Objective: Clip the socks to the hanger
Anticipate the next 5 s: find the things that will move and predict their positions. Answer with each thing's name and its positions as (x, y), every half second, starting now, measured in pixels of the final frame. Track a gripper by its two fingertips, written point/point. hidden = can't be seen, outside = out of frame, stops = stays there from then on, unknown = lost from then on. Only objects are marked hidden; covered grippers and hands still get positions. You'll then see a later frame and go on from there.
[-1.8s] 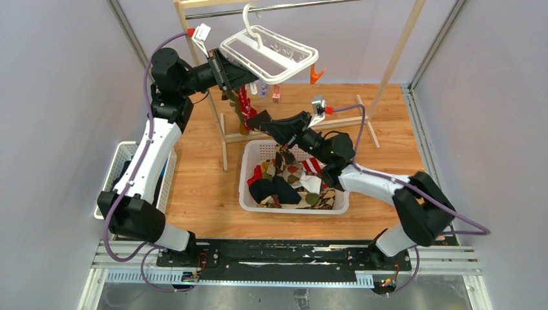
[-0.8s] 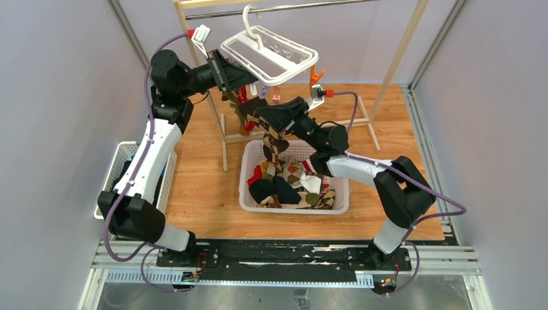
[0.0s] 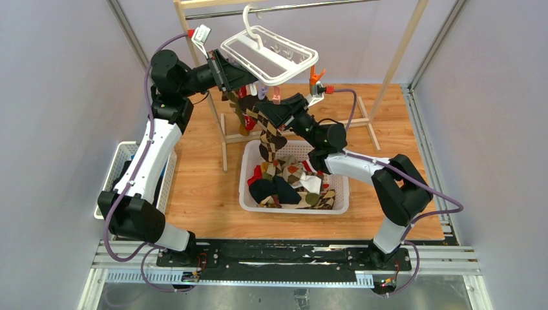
white clip hanger: (270, 56) (270, 56) (270, 56) (269, 55) (267, 52) (268, 50) (267, 49) stops
dark brown argyle sock: (267, 129) (267, 127) (267, 124) (266, 120) (261, 119) (255, 117) (259, 110) (263, 103) (264, 105) stops
robot's left gripper: (257, 76)/(258, 76) (258, 76)/(258, 76) (257, 76)/(258, 76) (257, 76)/(258, 76) (254, 84)/(258, 84) (242, 98)/(251, 100) (241, 103)/(252, 105) (246, 108)/(253, 109) stops
robot's right gripper: (256, 102)/(256, 102) (257, 96)/(257, 96) (259, 92)/(259, 92) (258, 90)/(258, 90) (259, 90)/(259, 89) (263, 101)/(266, 95) (271, 100)/(278, 92) (285, 98)/(291, 92) (287, 86)/(290, 81) (292, 79)/(295, 74) (287, 75)/(287, 72)

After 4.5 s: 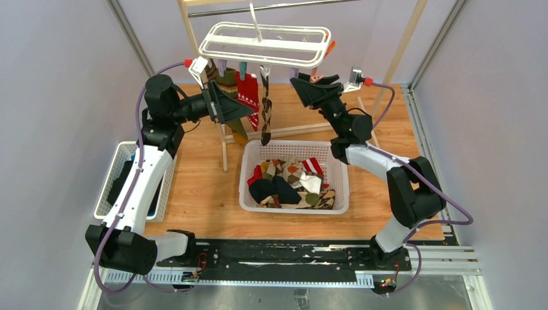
white clip hanger: (265, 45) (266, 45) (266, 45) (264, 49) (261, 51) (259, 52) (256, 51) (253, 49) stops
dark brown argyle sock: (266, 108) (268, 104) (270, 99) (263, 104) (252, 108) (242, 112) stops
robot's left gripper: (247, 108)/(253, 109) (247, 106)/(252, 107) (247, 104)/(252, 106) (244, 96)/(250, 99) (242, 85)/(249, 89) (243, 77)/(249, 82) (242, 79)/(245, 81) stops
robot's right gripper: (293, 78)/(295, 72) (286, 75)/(286, 72) (290, 77)/(290, 76) (269, 85)/(271, 83) (251, 89)/(254, 87) (241, 90)/(245, 88) (233, 91)/(240, 88) (246, 122)/(262, 113) (249, 106)/(253, 102) (242, 98)/(240, 95) (237, 93)/(236, 93)

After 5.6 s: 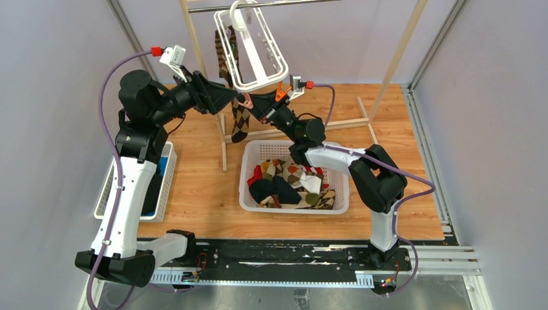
dark brown argyle sock: (240, 111) (241, 109) (244, 109) (248, 107) (253, 103) (257, 102) (252, 104) (255, 104) stops
robot's left gripper: (225, 86)/(237, 90) (225, 90)/(239, 94) (230, 83)/(237, 86) (235, 80)/(242, 83) (236, 82)/(242, 85) (237, 83)/(242, 85) (236, 82)/(242, 85) (237, 82)/(242, 85) (235, 82)/(240, 85) (230, 82)/(241, 88) (229, 87)/(239, 91)
robot's right gripper: (239, 95)/(238, 94) (238, 94)/(238, 93) (250, 99)/(251, 96) (251, 105)/(262, 99) (255, 94)/(270, 90) (275, 82)/(289, 80) (270, 79)/(283, 76) (266, 90)/(281, 87) (260, 79)/(274, 77) (268, 78)/(269, 78) (273, 78)/(273, 78)

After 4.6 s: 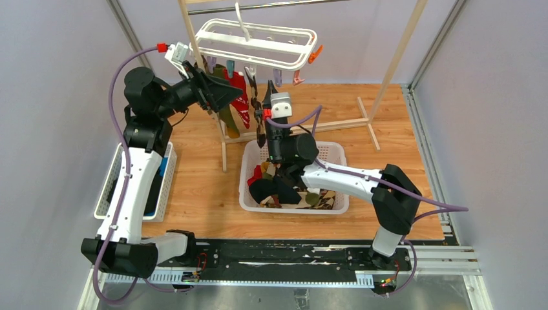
robot's right gripper: (268, 80)/(269, 80) (275, 76)/(275, 76) (265, 83)/(282, 79) (261, 80)/(273, 78) (272, 76)/(273, 76) (277, 79)/(279, 79) (269, 80)/(281, 78) (263, 76)/(278, 75) (266, 72)/(277, 71) stops

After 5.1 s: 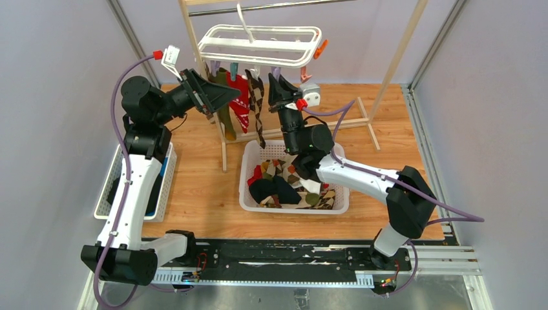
white clip hanger: (259, 46) (251, 46) (248, 46) (246, 46) stops
dark brown argyle sock: (257, 104) (253, 102) (249, 105) (251, 106) (248, 105) stops
beige and orange argyle sock: (295, 177) (295, 177) (295, 177) (295, 177) (295, 177) (295, 177) (295, 177) (295, 177) (295, 177) (292, 172) (282, 154)
robot's left gripper: (230, 88)/(240, 90) (236, 91)/(245, 93) (246, 83)/(256, 85) (256, 76)/(265, 77) (260, 73)/(268, 75) (261, 73)/(267, 74) (264, 74)/(266, 74) stops
robot's right gripper: (271, 73)/(274, 72) (263, 77)/(266, 76) (256, 80)/(259, 79) (255, 81)/(258, 80) (254, 81)/(257, 80) (253, 80)/(256, 79) (256, 100)/(275, 91) (280, 151)/(299, 140) (296, 172)/(310, 170) (293, 168)/(294, 168) (288, 134)/(288, 134)

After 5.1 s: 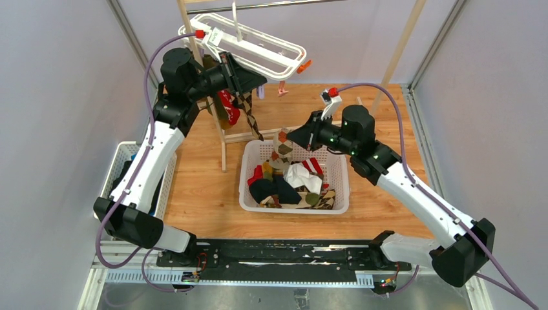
beige and orange argyle sock: (281, 152) (278, 149) (277, 163) (280, 173) (283, 172) (284, 172) (284, 172) (285, 172) (289, 179) (294, 195) (293, 195)
black sock: (274, 190) (274, 190) (274, 190) (274, 190) (274, 190) (274, 190) hidden hidden hidden (265, 179) (265, 193)
robot's right gripper: (288, 135)/(288, 135) (280, 137)/(280, 137) (268, 152)/(268, 152) (308, 161)/(308, 161) (303, 159)/(321, 151) (260, 193)/(263, 176) (261, 194)/(259, 181) (263, 184)/(263, 180) (264, 171)/(264, 170) (263, 171)/(263, 171) (261, 179)/(265, 173)

